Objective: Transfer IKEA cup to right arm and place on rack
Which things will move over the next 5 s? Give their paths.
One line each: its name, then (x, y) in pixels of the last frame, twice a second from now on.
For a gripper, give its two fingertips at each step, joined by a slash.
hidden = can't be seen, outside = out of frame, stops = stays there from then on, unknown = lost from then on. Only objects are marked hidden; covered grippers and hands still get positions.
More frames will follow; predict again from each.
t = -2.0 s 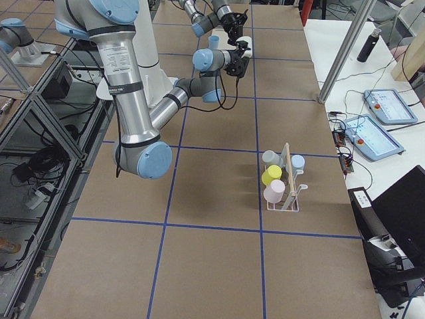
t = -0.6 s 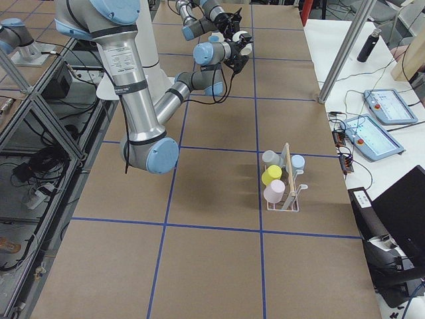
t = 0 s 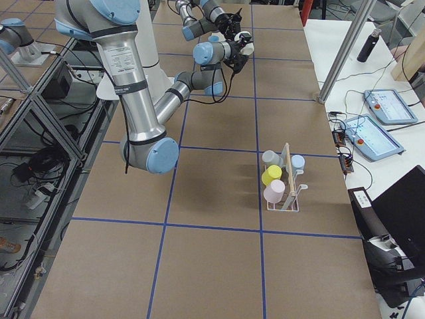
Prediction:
white cup: (246, 43) (247, 43) (249, 43) (273, 72) (297, 100) (312, 130) (325, 162) (319, 167) (313, 170) (307, 172) (302, 176)
robot's left gripper: (242, 46)/(242, 45) (242, 46)/(242, 45) (238, 49)/(244, 38) (236, 51)/(241, 38) (236, 53)/(241, 42) stops
robot's right gripper: (252, 41)/(243, 55) (252, 42)/(244, 53) (255, 42)/(248, 53) (272, 60)/(267, 74) (298, 91)/(295, 106) (326, 135)/(323, 148) (331, 154)/(327, 167) (325, 159)/(321, 172) (318, 161)/(315, 174) (313, 165)/(310, 178) (311, 166)/(307, 178)

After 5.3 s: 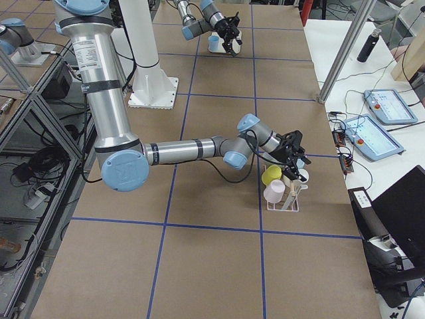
light blue cup: (213, 43) (213, 43) (213, 43) (213, 43) (213, 43) (213, 43) (213, 43) (213, 43) (224, 41) (235, 38) (234, 36)
robot's left gripper: (236, 54)/(241, 44) (237, 54)/(241, 44) (242, 44)/(243, 39) (242, 22)/(241, 22) (229, 25)/(228, 27) (219, 33)/(218, 35) (216, 36)/(215, 38) (215, 38)/(215, 39) (219, 36)/(219, 36) (235, 37)/(235, 37) (236, 36)/(236, 35)
robot's right gripper: (309, 165)/(305, 180) (307, 158)/(303, 176) (300, 137)/(297, 154) (283, 125)/(282, 142) (270, 121)/(270, 137) (261, 117)/(261, 134) (258, 115)/(259, 131) (257, 114)/(258, 130) (249, 100)/(248, 117) (239, 72)/(237, 91) (224, 54)/(222, 73)

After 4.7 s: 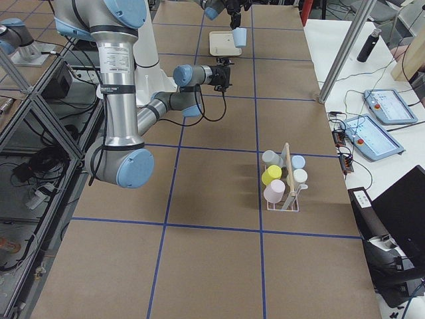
light blue cup: (240, 37) (230, 35) (227, 36) (225, 36) (223, 36) (224, 36) (233, 48) (246, 68) (268, 98) (292, 131) (304, 153)
robot's left gripper: (238, 36)/(238, 36) (230, 37)/(230, 37) (223, 38)/(223, 37) (221, 39)/(221, 39) (221, 40)/(221, 40) (222, 41)/(223, 38) (222, 43)/(226, 32) (225, 45)/(228, 33) (235, 47)/(238, 35) (250, 43)/(250, 37) (259, 26)/(260, 30)
robot's right gripper: (233, 65)/(231, 84) (220, 46)/(218, 65) (222, 36)/(218, 53) (226, 34)/(221, 51) (228, 32)/(223, 48) (229, 33)/(225, 45) (232, 35)/(228, 47) (248, 55)/(245, 68) (269, 92)/(269, 106) (294, 123)/(295, 135) (308, 149)/(309, 161)

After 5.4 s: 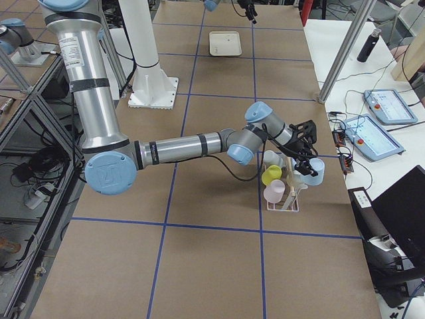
light blue cup: (314, 171) (311, 181) (309, 186) (306, 189) (304, 192) (302, 194) hidden hidden hidden hidden (301, 194)
robot's left gripper: (257, 16)/(256, 23) (256, 15)/(255, 22) (257, 14)/(256, 22) (256, 14)/(255, 22) (256, 14)/(255, 22) (254, 13)/(253, 21) (251, 2)/(248, 11) outside outside outside outside
robot's right gripper: (315, 161)/(316, 174) (314, 171)/(314, 184) (311, 177)/(311, 190) (311, 177)/(310, 190) (308, 180)/(307, 195) (306, 176)/(305, 194) (306, 176)/(308, 196) (307, 185)/(312, 211) (263, 189)/(269, 213) (241, 191)/(250, 212) (240, 192)/(250, 214)

